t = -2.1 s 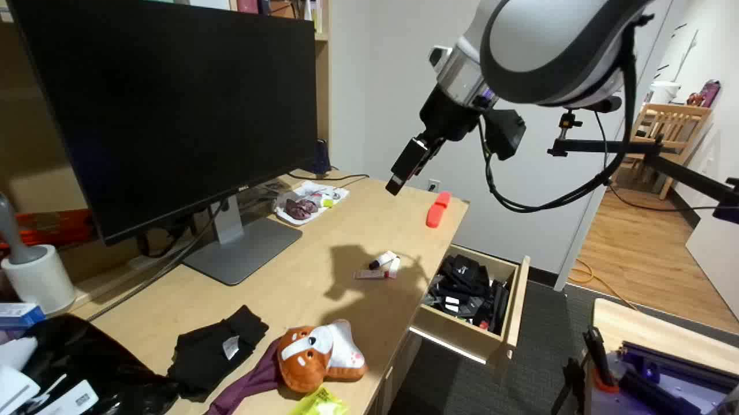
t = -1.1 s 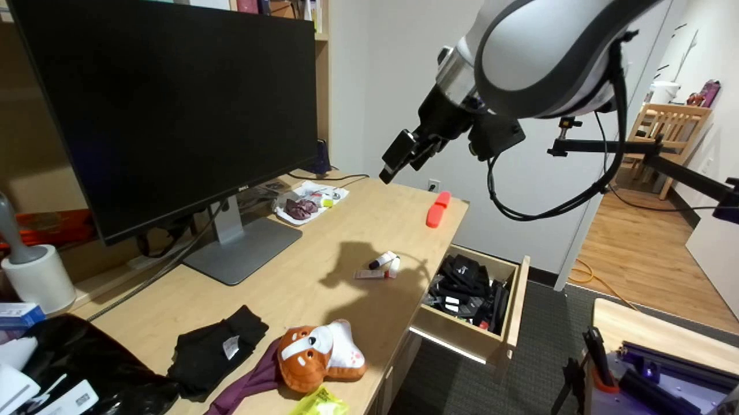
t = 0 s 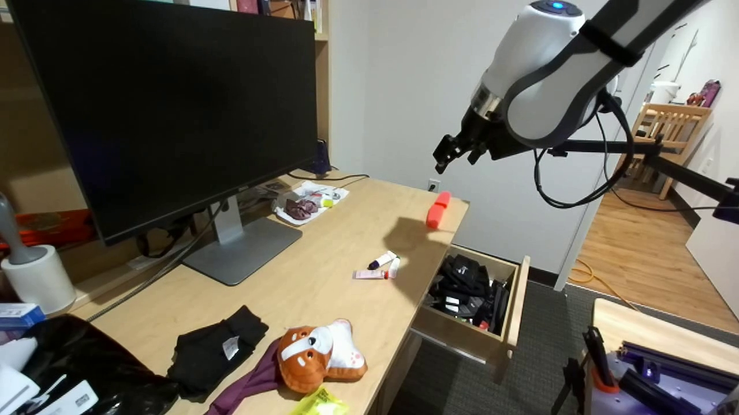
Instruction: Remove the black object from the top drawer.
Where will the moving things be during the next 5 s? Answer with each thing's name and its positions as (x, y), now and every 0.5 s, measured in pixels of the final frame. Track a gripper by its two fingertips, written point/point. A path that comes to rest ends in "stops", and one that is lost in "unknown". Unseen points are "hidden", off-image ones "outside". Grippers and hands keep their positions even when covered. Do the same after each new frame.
gripper: (469, 163)/(440, 171) (508, 207)/(474, 213) (513, 226)/(479, 221) (501, 243)/(469, 240) (495, 256)/(464, 254) (494, 257)/(463, 255) (491, 259)/(462, 258) (493, 276)/(465, 278) (483, 280)/(458, 281) (482, 280)/(469, 280) (485, 277)/(484, 277)

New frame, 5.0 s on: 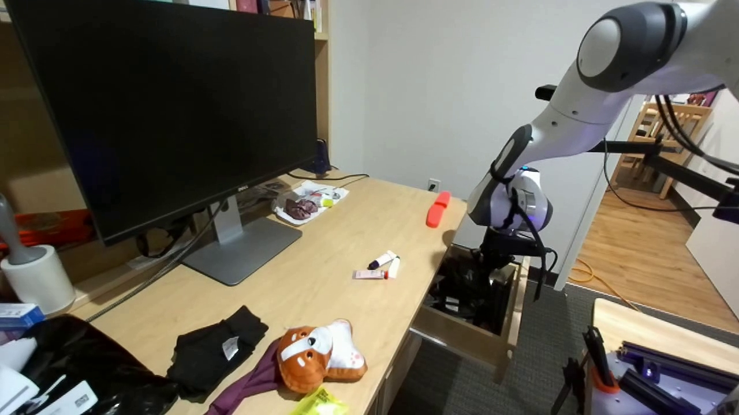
black cloth with white logo: (464, 274) (464, 274) (464, 274) (464, 274) (464, 276) (464, 277) (464, 279) (464, 277) (465, 269) (465, 264) (465, 258)
gripper: (485, 277)/(484, 277) (481, 267)/(478, 266) (484, 274)/(469, 272) (479, 281)/(452, 278) (475, 281)/(449, 278) (471, 282)/(452, 280) (464, 282)/(458, 282) (465, 282)/(460, 281) (470, 272)/(465, 272) (464, 264)/(459, 263) (461, 258)/(455, 257)

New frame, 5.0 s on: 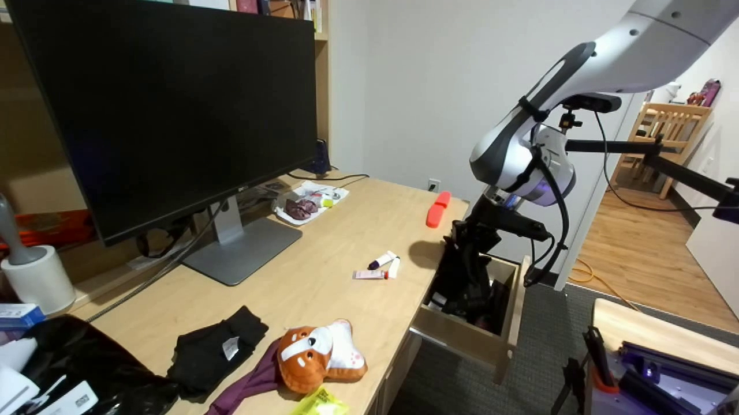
black cloth with white logo: (465, 258) (466, 257) (466, 256) (467, 259) (468, 269) (469, 276) stops
gripper: (461, 258)/(455, 257) (469, 246)/(464, 244) (462, 242)/(457, 241) (472, 252)/(465, 250) (476, 258)/(474, 257) (483, 260)/(473, 259) (491, 272)/(466, 267) (479, 278)/(452, 273) (472, 280)/(454, 277) (465, 278)/(461, 277) (464, 274)/(461, 273)

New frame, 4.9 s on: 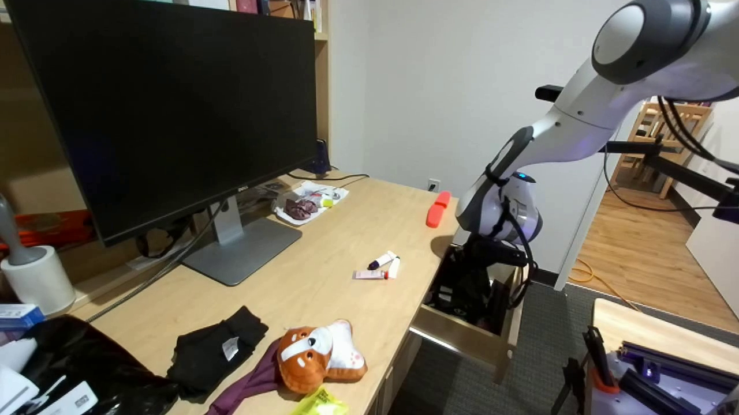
black cloth with white logo: (466, 278) (463, 273) (461, 284) (461, 284) (461, 284) (460, 285) (459, 289) (458, 289) (458, 287) (462, 275) (455, 261)
black garment with plastic packaging: (456, 296) (456, 296) (456, 300) (456, 300) (456, 300) (456, 300) (456, 300) (456, 300) (456, 299) (463, 290) (462, 281)
gripper: (464, 276)/(461, 275) (469, 255)/(466, 255) (466, 248)/(464, 247) (484, 259)/(472, 257) (482, 277)/(457, 273) (473, 288)/(444, 282) (458, 286)/(431, 281) (451, 286)/(436, 284) (447, 287)/(443, 286) (476, 266)/(473, 265) (472, 255)/(469, 254)

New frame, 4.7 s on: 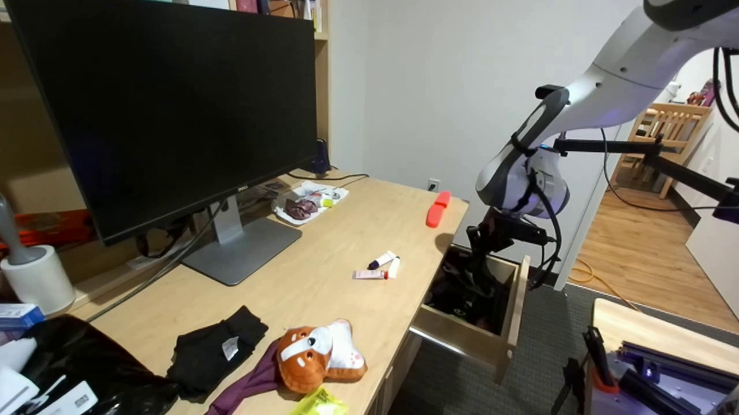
black cloth with white logo: (464, 269) (448, 254) (431, 239) (413, 213) (400, 190) (396, 194) (394, 212) (394, 222) (390, 224) (392, 227) (396, 232)
black garment with plastic packaging: (466, 285) (458, 277) (450, 269) (447, 299) (447, 331) stops
gripper: (479, 259)/(476, 258) (455, 249)/(452, 248) (426, 234)/(423, 233) (409, 203)/(406, 201) (400, 172)/(397, 170) (400, 184)/(397, 181) (397, 203)/(394, 201) (400, 214)/(396, 213) (395, 216)/(392, 215) (398, 220)/(395, 218) (401, 221)/(390, 215)

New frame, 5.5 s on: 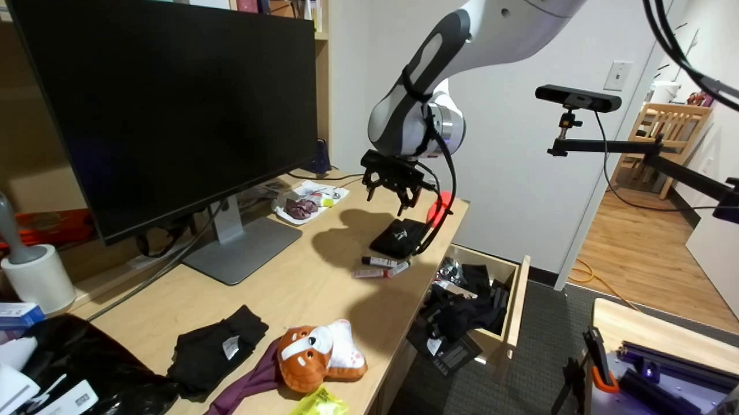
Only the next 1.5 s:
gripper: (398, 214)/(372, 201) (422, 208)/(390, 199) (451, 228)/(414, 229) (465, 247)/(430, 260)

